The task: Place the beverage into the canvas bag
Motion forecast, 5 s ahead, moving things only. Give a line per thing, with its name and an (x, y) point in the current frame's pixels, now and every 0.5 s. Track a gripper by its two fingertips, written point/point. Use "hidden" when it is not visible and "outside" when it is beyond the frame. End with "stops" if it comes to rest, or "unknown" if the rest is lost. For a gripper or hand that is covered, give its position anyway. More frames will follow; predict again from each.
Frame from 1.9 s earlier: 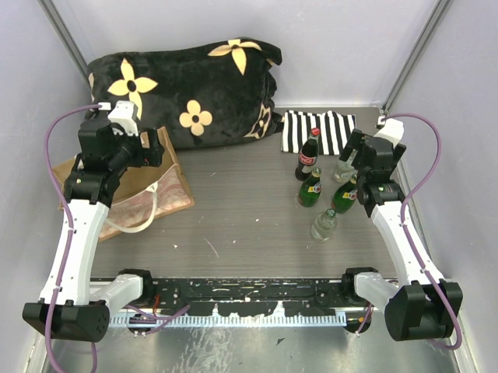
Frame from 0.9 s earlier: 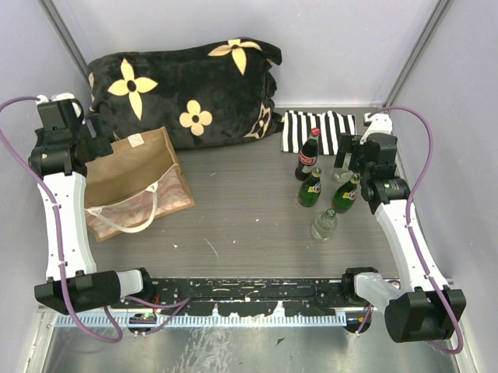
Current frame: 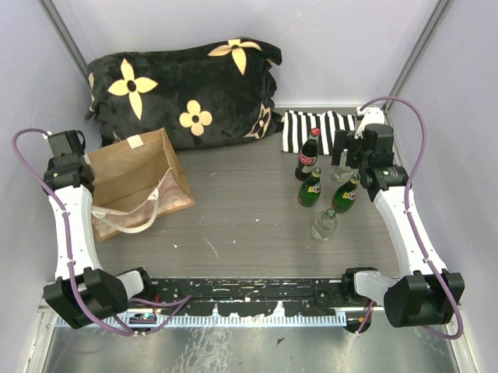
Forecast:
tan canvas tote bag: (131, 183) (159, 168) (193, 161) (212, 195) (213, 205) (216, 197) (219, 192) (221, 190) (223, 187) (225, 179) (228, 180)
robot's left gripper: (68, 192)/(76, 190) (106, 166)/(106, 166) (146, 159)/(146, 159) (166, 170)/(166, 170) (170, 167)/(170, 167) (178, 147)/(178, 147) (171, 122)/(188, 134) (157, 161)/(178, 155) (185, 190)/(196, 184) (191, 175)/(191, 175) (180, 171)/(180, 171)
robot's right gripper: (337, 152)/(367, 152) (338, 130)/(368, 128) (300, 131)/(326, 121) (267, 126)/(290, 110) (225, 140)/(241, 119) (220, 168)/(234, 149) (229, 162)/(229, 162) (233, 157)/(233, 157) (235, 156)/(235, 156) (243, 144)/(243, 144) (260, 158)/(260, 158)

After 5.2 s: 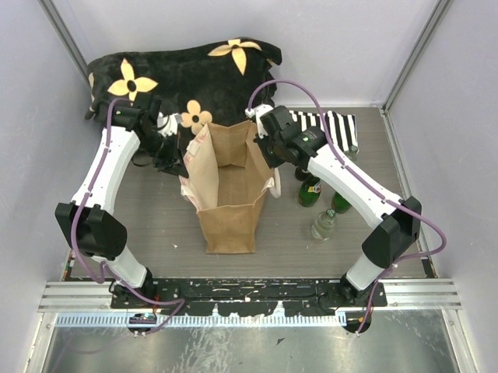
tan canvas tote bag: (230, 185) (243, 188) (244, 191) stops
Coca-Cola bottle: (307, 158) (307, 158) (307, 158) (307, 158) (307, 158) (307, 158) (307, 158) (307, 158) (307, 158) (307, 155) (308, 142)
robot's left gripper: (187, 176)/(187, 176) (200, 186)/(200, 186) (201, 184)/(201, 184) (198, 181)/(214, 178) (188, 158)/(210, 154) (180, 141)/(201, 137) (178, 141)/(200, 138) (178, 144)/(199, 141) stops
robot's right gripper: (270, 159)/(270, 159) (278, 159)/(278, 159) (281, 166)/(281, 166) (272, 168)/(289, 160) (292, 134)/(322, 130) (303, 137)/(330, 137) (300, 150)/(323, 150) (302, 137)/(324, 138) (304, 139)/(317, 139) (304, 139)/(317, 139) (304, 121)/(318, 120)

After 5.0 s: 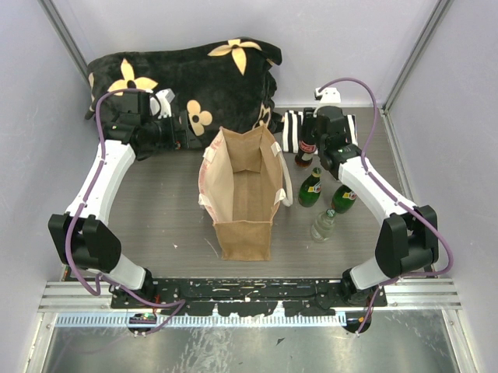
Coca-Cola bottle: (308, 143) (304, 117) (269, 105) (266, 97) (248, 112) (231, 158) (234, 170) (237, 176) stops
robot's right gripper: (304, 126)/(318, 126) (300, 90)/(314, 89) (264, 79)/(279, 75) (259, 68)/(274, 64) (232, 88)/(247, 82) (220, 140)/(231, 134) (221, 153)/(232, 147) (223, 160)/(234, 153) (223, 160)/(235, 153) (223, 147)/(243, 137) (274, 111)/(299, 109)

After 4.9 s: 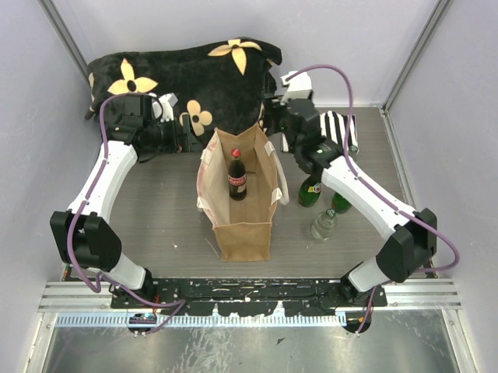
green glass bottle: (310, 190) (310, 190) (310, 190) (309, 190) (312, 177) (310, 150) (298, 129) (283, 121) (247, 143) (252, 162) (255, 180)
robot's right gripper: (265, 108)/(290, 105) (295, 149)/(319, 149) (304, 171)/(325, 172) (308, 173)/(319, 174) (310, 171)/(322, 171) (308, 135)/(321, 135) (302, 100)/(315, 101) (277, 93)/(290, 92) (239, 117)/(251, 113) (243, 141)/(254, 137) (246, 170)/(256, 166)

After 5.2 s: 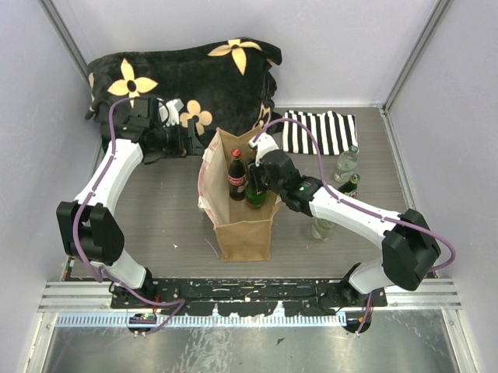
green glass bottle: (345, 197) (345, 197) (345, 197) (345, 197) (345, 197) (345, 197) (345, 197) (345, 197) (347, 183) (336, 151) (289, 133)
robot's right gripper: (248, 177)/(257, 172) (245, 181)/(254, 176) (242, 180)/(256, 172) (239, 156)/(260, 146) (313, 127)/(337, 129) (336, 159)/(360, 166) (347, 180)/(368, 189) (353, 183)/(362, 187) (353, 166)/(364, 170) (346, 123)/(358, 128) (262, 109)/(275, 107)

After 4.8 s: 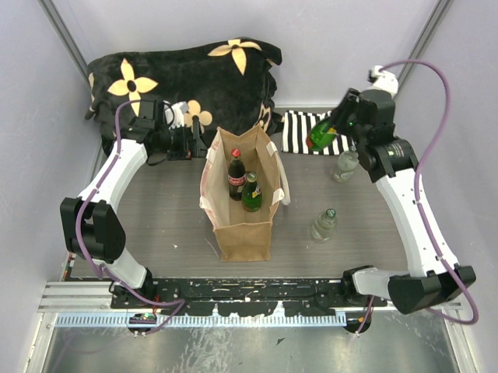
green glass bottle: (325, 131) (252, 138) (236, 175) (231, 188) (235, 204) (236, 206) stops
robot's left gripper: (192, 158)/(212, 155) (192, 159)/(212, 156) (193, 161)/(212, 158) (193, 161)/(213, 158) (193, 161)/(213, 158) (193, 162)/(213, 159) (193, 163)/(212, 160) (190, 153)/(209, 154) (204, 135)/(221, 154) (226, 172)/(232, 201) (229, 188)/(228, 219)
robot's right gripper: (332, 112)/(343, 116) (244, 119)/(257, 116) (228, 158)/(239, 153) (223, 176)/(233, 170) (227, 194)/(237, 188) (225, 196)/(234, 190) (218, 192)/(234, 181) (219, 155)/(240, 147) (295, 158)/(318, 161) (314, 203)/(335, 208) (323, 208)/(343, 213)

